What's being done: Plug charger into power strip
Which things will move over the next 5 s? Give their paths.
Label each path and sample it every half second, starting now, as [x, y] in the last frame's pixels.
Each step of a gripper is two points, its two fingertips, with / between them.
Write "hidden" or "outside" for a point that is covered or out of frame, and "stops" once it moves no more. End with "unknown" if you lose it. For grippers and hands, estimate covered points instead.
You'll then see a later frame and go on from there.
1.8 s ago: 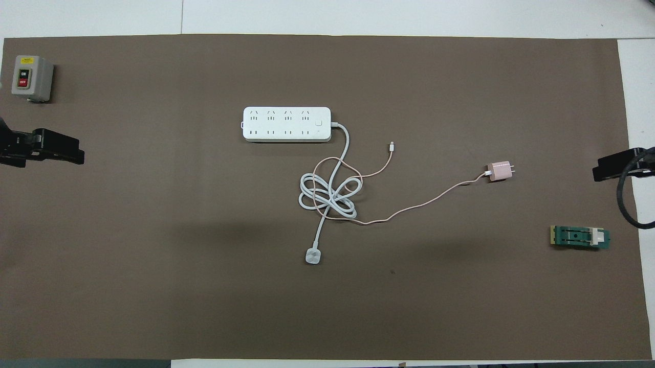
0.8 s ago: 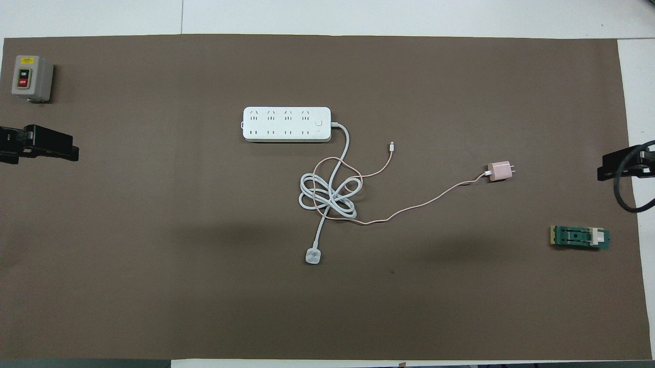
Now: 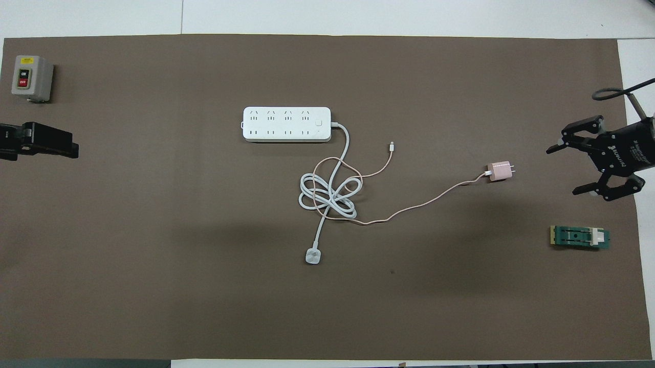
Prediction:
pink charger with cable: [499, 171] [499, 171] [499, 171] [499, 171] [499, 171] [499, 170] [494, 163] [450, 143] [410, 140] [341, 143] [285, 144]
robot's left gripper: [70, 150]/[12, 153] [100, 150]/[43, 148] [121, 151]/[70, 152] [153, 161]/[114, 165] [165, 115]/[165, 143] [172, 126]/[190, 149] [185, 143]/[206, 158] [206, 143]/[222, 157] [235, 145]/[244, 159] [246, 146]/[253, 155] [248, 142]/[256, 149]
robot's right gripper: [570, 190]/[546, 152] [543, 191]/[527, 154] [520, 192]/[506, 157] [515, 187]/[502, 153] [509, 189]/[497, 156] [502, 180]/[496, 163] [496, 172]/[490, 155] [453, 154]/[446, 134] [391, 154]/[385, 132] [329, 156]/[325, 132] [288, 158]/[287, 135]

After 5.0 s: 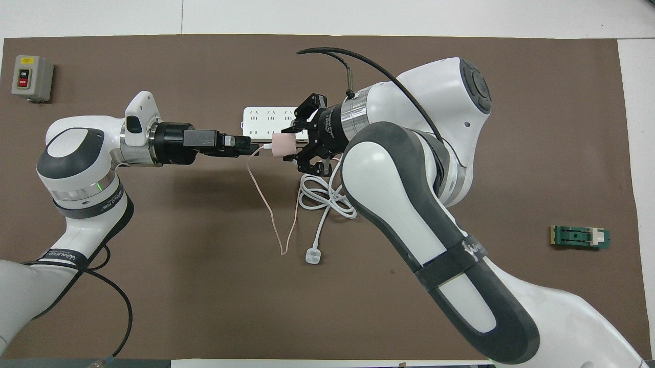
pink charger with cable: [285, 144] [277, 143] [273, 140] stops
robot's left gripper: [248, 142]/[257, 149] [250, 143]/[258, 149] [247, 138]/[256, 150] [257, 127]/[264, 142] [257, 128]/[265, 143] [254, 139]/[261, 154] [252, 131]/[259, 147] [256, 128]/[263, 145] [263, 128]/[269, 144] [269, 131]/[273, 142] [273, 133]/[275, 137]
robot's right gripper: [288, 158]/[287, 135] [276, 154]/[275, 132] stops

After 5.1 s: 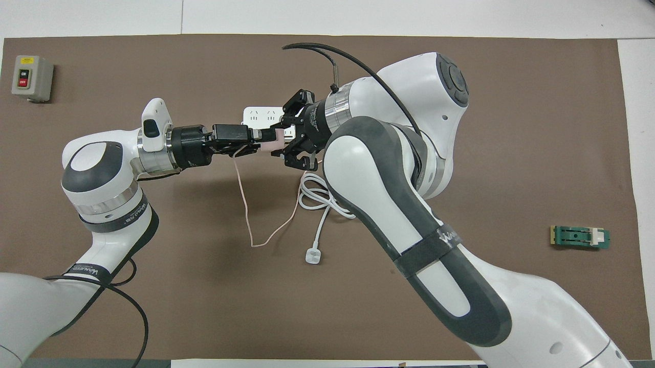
pink charger with cable: [272, 139] [271, 134] [212, 108] [158, 116] [123, 119] [106, 118] [131, 109] [188, 108] [219, 110] [227, 107] [239, 108]
robot's left gripper: [273, 133]/[275, 137] [270, 125]/[270, 129] [212, 101]/[208, 103] [155, 112]/[146, 116] [119, 119]/[106, 126] [109, 106]/[98, 118] [115, 102]/[108, 117] [189, 104]/[189, 119] [221, 106]/[221, 119] [217, 104]/[218, 116] [232, 103]/[232, 115]
robot's right gripper: [276, 153]/[275, 131] [279, 163]/[278, 118] [297, 142]/[297, 95] [367, 109]/[368, 59] [428, 109]/[414, 59] [500, 110]/[461, 80] [584, 98]/[528, 98] [638, 136]/[579, 143] [644, 164]/[586, 169] [650, 165]/[591, 171] [649, 165]/[590, 171]

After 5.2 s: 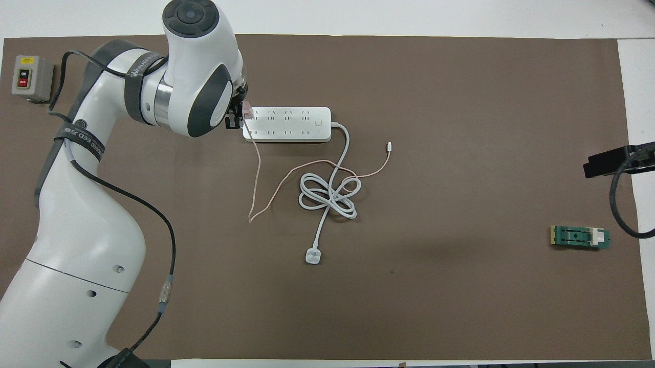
pink charger with cable: [246, 109] [252, 118] [253, 126] stops
robot's left gripper: [238, 106]/[238, 117] [247, 113]/[248, 124] [245, 122]/[245, 133] stops

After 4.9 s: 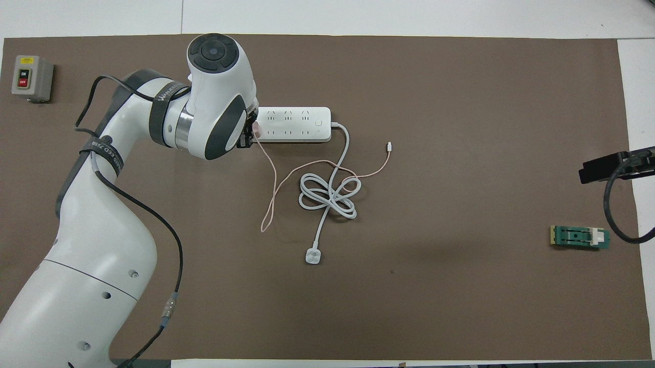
robot's left gripper: [247, 124]/[248, 135] [248, 125]/[248, 136] [248, 125]/[248, 136] [248, 125]/[248, 136] [237, 98]/[235, 130] [176, 72]/[164, 110] [74, 81]/[41, 109] [28, 116]/outside [25, 153]/outside [62, 156]/[4, 165] [58, 167]/outside

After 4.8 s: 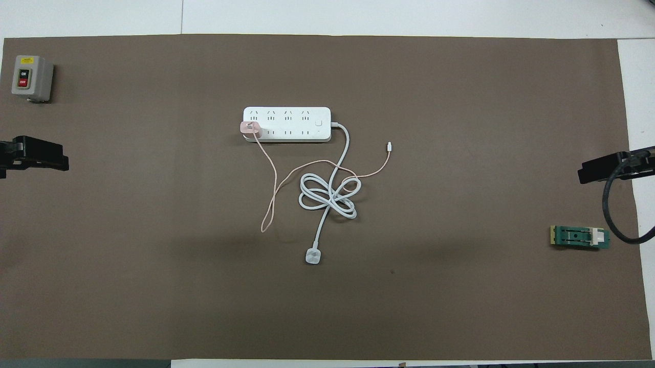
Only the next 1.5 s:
robot's left gripper: [62, 163]/[3, 171] [61, 171]/[0, 179] [63, 175]/[2, 176] [70, 182]/[12, 185]

